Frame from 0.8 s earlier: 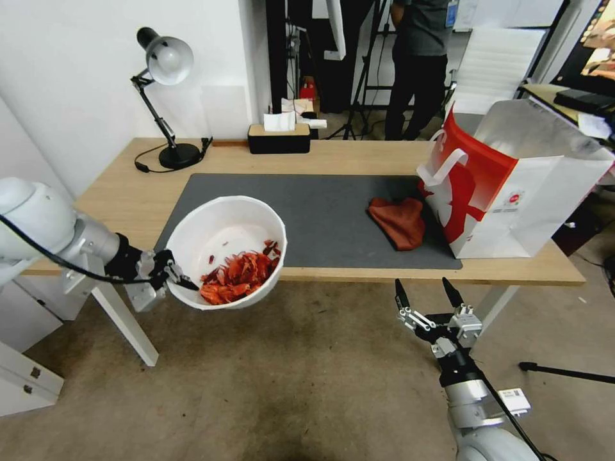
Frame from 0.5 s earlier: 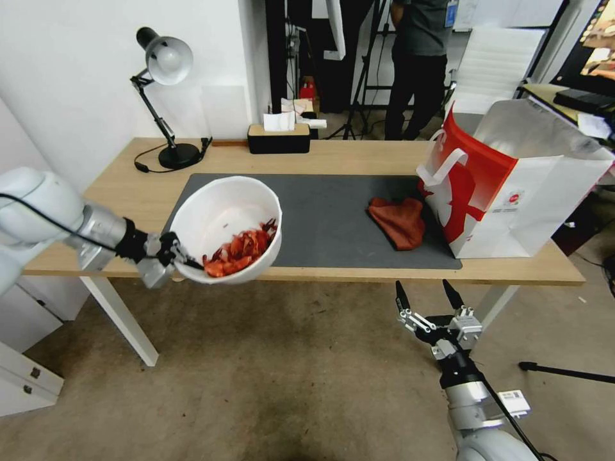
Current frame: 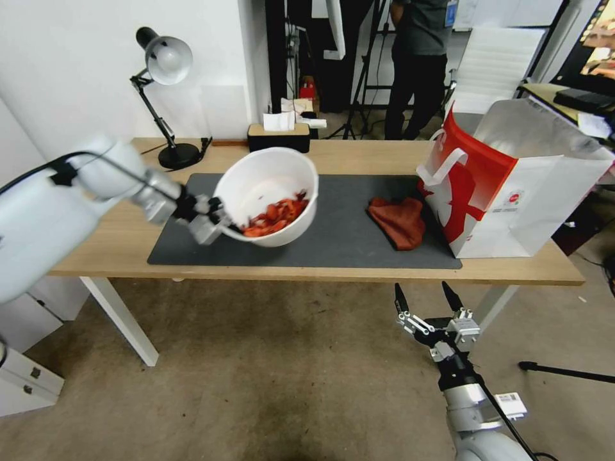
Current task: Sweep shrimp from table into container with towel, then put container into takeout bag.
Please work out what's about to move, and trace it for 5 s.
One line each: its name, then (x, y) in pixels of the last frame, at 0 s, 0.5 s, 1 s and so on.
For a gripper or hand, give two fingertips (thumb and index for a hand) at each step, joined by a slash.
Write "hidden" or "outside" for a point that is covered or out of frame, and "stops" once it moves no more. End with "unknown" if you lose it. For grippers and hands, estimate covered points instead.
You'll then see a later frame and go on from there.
white plastic bowl: (266, 197) (334, 153) (410, 114) (441, 85) (476, 73) (508, 73) (514, 94) hidden hidden hidden hidden
red shrimp pile: (275, 217) (338, 173) (410, 134) (445, 105) (480, 96) (507, 102) (507, 123) hidden hidden hidden hidden
robot's left gripper: (242, 234)/(242, 234) (317, 182)/(317, 182) (377, 158)/(377, 158) (413, 129)/(413, 129) (456, 133)/(455, 133) (488, 131)/(488, 131) (490, 149)/(490, 150) (484, 158)/(482, 161) (496, 143)/(478, 170) (505, 125)/(476, 173) (530, 55)/(523, 117)
robot's right gripper: (444, 283)/(399, 285) (444, 287)/(398, 289) (435, 293)/(390, 295) (430, 295)/(386, 299) stops

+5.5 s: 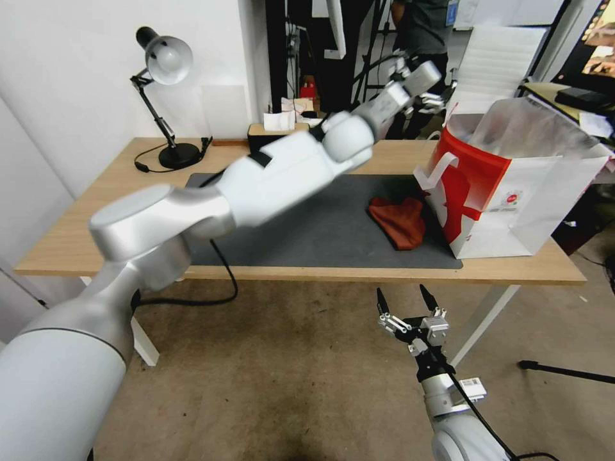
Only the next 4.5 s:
human hand: outside outside outside outside outside outside (411, 80)/(406, 85) (437, 71)/(435, 76) (463, 62)/(463, 67) (483, 55)/(485, 60)
robot's left gripper: (413, 53)/(445, 88) (344, 103)/(381, 124) (283, 151)/(321, 167) (220, 196)/(262, 210) (171, 260)/(219, 269) (176, 282)/(223, 288) (185, 285)/(232, 292) (189, 288)/(236, 295) stops
robot's right gripper: (421, 286)/(380, 290) (421, 287)/(380, 290) (424, 287)/(382, 290) (426, 292)/(383, 296) (427, 292)/(382, 296) (428, 295)/(383, 299) (432, 293)/(387, 296) stops

